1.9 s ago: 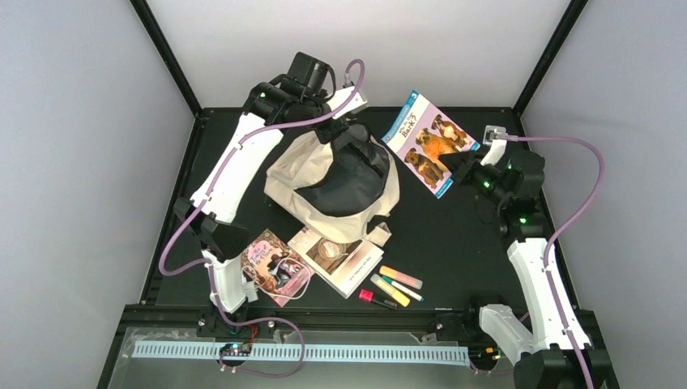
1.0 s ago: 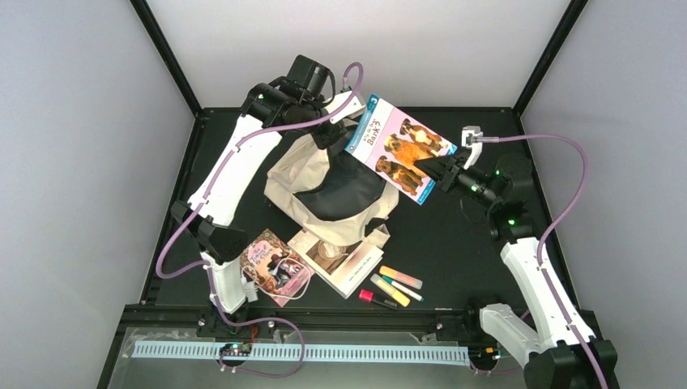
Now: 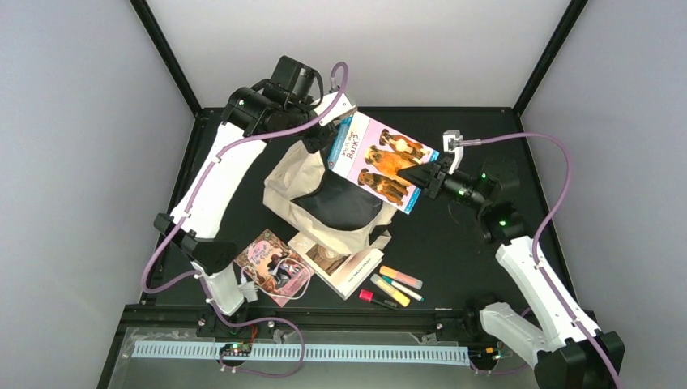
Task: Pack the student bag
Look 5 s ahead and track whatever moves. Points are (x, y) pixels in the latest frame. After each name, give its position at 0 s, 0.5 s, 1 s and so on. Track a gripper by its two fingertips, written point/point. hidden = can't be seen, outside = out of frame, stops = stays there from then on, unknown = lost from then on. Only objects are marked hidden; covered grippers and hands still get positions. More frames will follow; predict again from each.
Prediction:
pink and blue dog book: (383, 162) (374, 165) (373, 191) (363, 192) (357, 174) (356, 174) (343, 173) (332, 190) (331, 187) stops
left gripper: (333, 140)/(336, 135) (332, 143)/(335, 139) (333, 142)/(336, 138) (331, 142)/(334, 138) (326, 134)/(329, 130) (326, 136)/(329, 132) (326, 134)/(329, 130) (316, 126)/(319, 122) (305, 130)/(309, 126) (297, 132)/(301, 127) (295, 131)/(298, 127)
right gripper: (397, 172)/(400, 177) (383, 173)/(387, 178) (387, 196)/(391, 201) (373, 191)/(376, 196) (358, 175)/(361, 179) (362, 187)/(365, 190) (345, 180)/(349, 186) (342, 186)/(351, 194) (354, 230)/(363, 224) (361, 251)/(369, 239) (368, 244)/(372, 236)

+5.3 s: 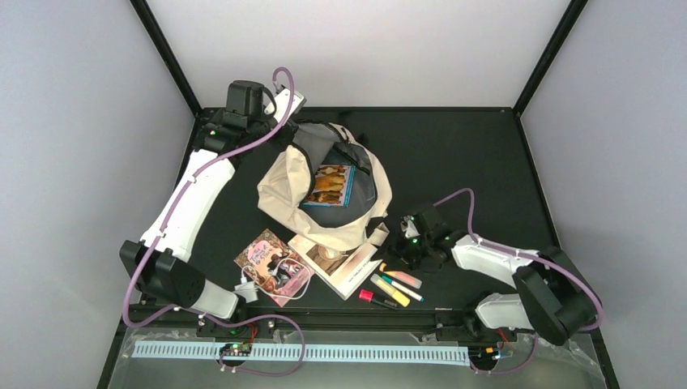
pink and blue dog book: (327, 185) (323, 184) (322, 178) (321, 172) (321, 170) (321, 171) (320, 172) (320, 172) (320, 172) (320, 172) hidden
white book with coffee cup cover: (335, 256) (327, 250) (344, 240) (360, 229) (365, 226) (371, 224) (396, 217) (418, 204) (421, 165) (374, 149) (345, 156)
left gripper: (294, 132)/(297, 128) (293, 133)/(296, 129) (294, 150)/(298, 145) (296, 166)/(299, 162) (307, 185)/(311, 181) (316, 191)/(320, 187) (307, 171)/(310, 166) (299, 154)/(303, 149) (299, 154)/(303, 149) (299, 152)/(303, 148) (305, 141)/(308, 137)
right gripper: (383, 258)/(385, 244) (380, 241)/(381, 231) (384, 234)/(387, 227) (389, 227)/(393, 223) (392, 225)/(397, 221) (402, 218)/(406, 216) (423, 202)/(426, 203) (441, 182)/(445, 186) (449, 144)/(453, 150) (402, 127)/(405, 132) (366, 134)/(370, 140)

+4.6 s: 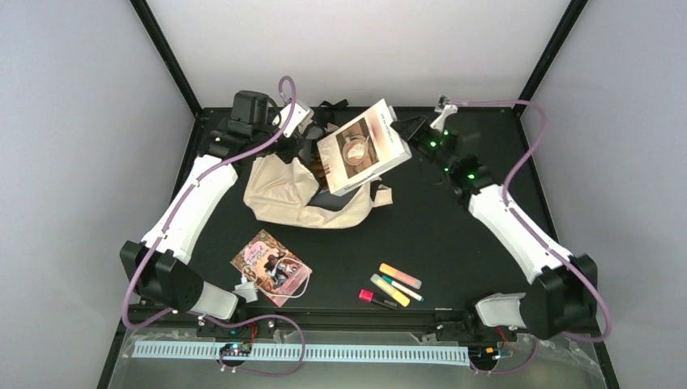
white book with coffee cup cover: (363, 147) (340, 158) (323, 168) (316, 180) hidden hidden hidden hidden hidden hidden hidden
pink illustrated paperback: (272, 268) (272, 268) (272, 268) (272, 268) (272, 268) (272, 268) (272, 268) (272, 267) (272, 249) (287, 206) (320, 189)
left gripper: (299, 152)/(303, 147) (306, 139)/(309, 134) (308, 128)/(311, 124) (306, 136)/(310, 132) (270, 178)/(277, 168) (237, 225)/(249, 209) (238, 263)/(251, 247) (238, 267)/(250, 251) (233, 251)/(245, 237) (239, 213)/(248, 195) (290, 212)/(287, 181)
right gripper: (391, 125)/(394, 130) (361, 136)/(364, 142) (332, 149)/(336, 155) (339, 174)/(343, 167) (348, 213)/(345, 192) (322, 235)/(315, 217) (281, 231)/(277, 222) (261, 228)/(258, 222) (258, 218)/(257, 215) (274, 186)/(277, 189) (316, 177)/(320, 183)

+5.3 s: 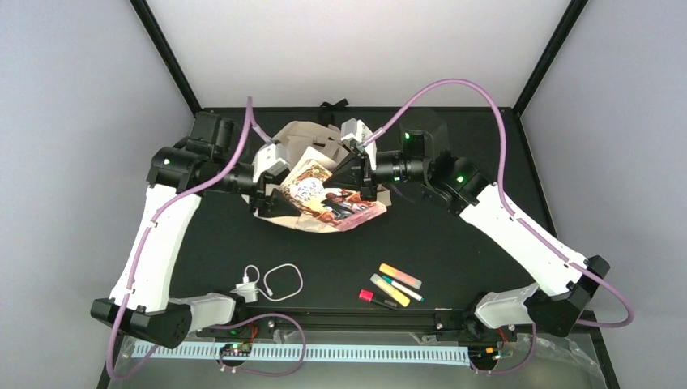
beige backpack: (312, 177) (312, 177) (312, 177) (312, 177) (312, 177) (312, 177) (314, 178) (317, 179) (320, 180) (323, 184) (325, 184)
pink illustrated paperback: (330, 191) (330, 161) (335, 140) (340, 131) (341, 130) (394, 141) (417, 155) (388, 168) (358, 174) (335, 167) (330, 183)
left gripper: (299, 214)/(297, 189) (301, 184)/(299, 171) (304, 165)/(302, 160) (308, 155)/(306, 151) (311, 153)/(309, 149) (327, 182)/(334, 174) (338, 189)/(348, 179) (337, 164)/(344, 157) (336, 143)/(340, 138) (332, 142)/(335, 137) (327, 157)/(335, 151)
right gripper: (323, 184)/(327, 189) (362, 174)/(375, 153) (376, 180)/(384, 137) (378, 190)/(400, 140) (370, 170)/(390, 149) (409, 156)/(415, 159) (426, 164)/(430, 169) (401, 174)/(404, 178) (374, 175)/(378, 177) (355, 153)/(359, 143) (367, 175)/(371, 158)

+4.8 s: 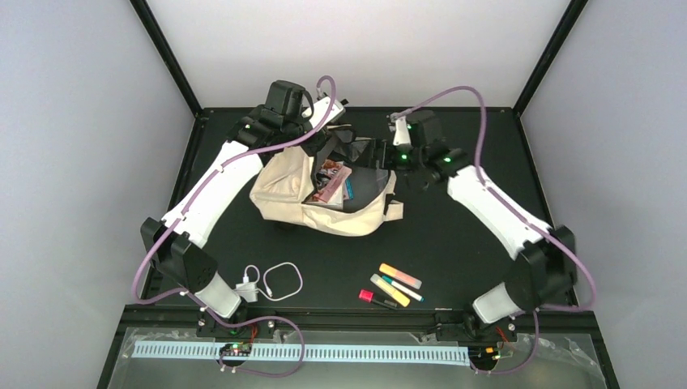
beige backpack: (324, 184) (325, 185) (325, 185) (325, 185) (325, 187) (326, 198) (327, 201) (327, 201) (328, 200) (328, 192) (327, 172)
left gripper: (327, 143)/(331, 139) (327, 185)/(343, 175) (273, 193)/(287, 178) (270, 199)/(284, 185) (270, 191)/(284, 176) (274, 176)/(290, 164) (280, 155)/(296, 145) (291, 164)/(304, 159) (292, 167)/(305, 163) (286, 159)/(301, 152) (273, 160)/(296, 149)
right gripper: (355, 161)/(360, 144) (389, 202)/(394, 186) (380, 198)/(385, 178) (373, 186)/(372, 169) (366, 172)/(360, 159) (372, 165)/(365, 157) (355, 143)/(348, 128) (373, 164)/(365, 151) (382, 182)/(376, 173) (376, 165)/(373, 160) (352, 128)/(351, 124)

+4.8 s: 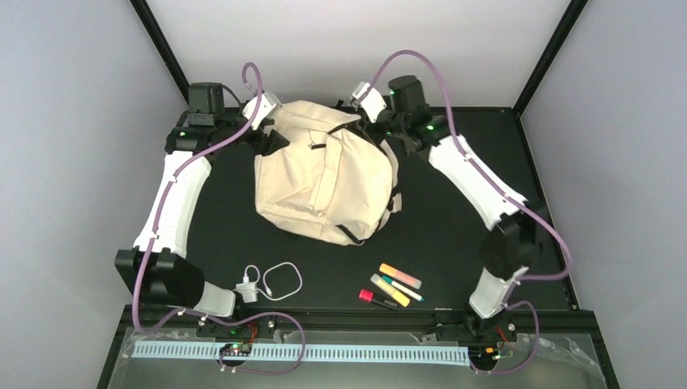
beige backpack: (326, 173) (328, 169) (325, 173) (316, 174) (316, 175) (316, 175) (315, 177) (313, 181) (311, 187) stops
left gripper: (269, 154)/(290, 143) (281, 172)/(307, 160) (291, 168)/(313, 161) (286, 169)/(308, 157) (286, 169)/(307, 157) (287, 170)/(308, 158) (286, 172)/(307, 160) (283, 177)/(305, 165) (280, 181)/(301, 169) (327, 167)/(332, 143) (345, 156)/(356, 140)
right gripper: (359, 129)/(356, 125) (340, 126)/(341, 121) (335, 130)/(336, 126) (386, 133)/(383, 112) (359, 144)/(355, 127) (320, 151)/(318, 142) (328, 151)/(327, 144) (353, 145)/(353, 139) (375, 148)/(375, 143) stops

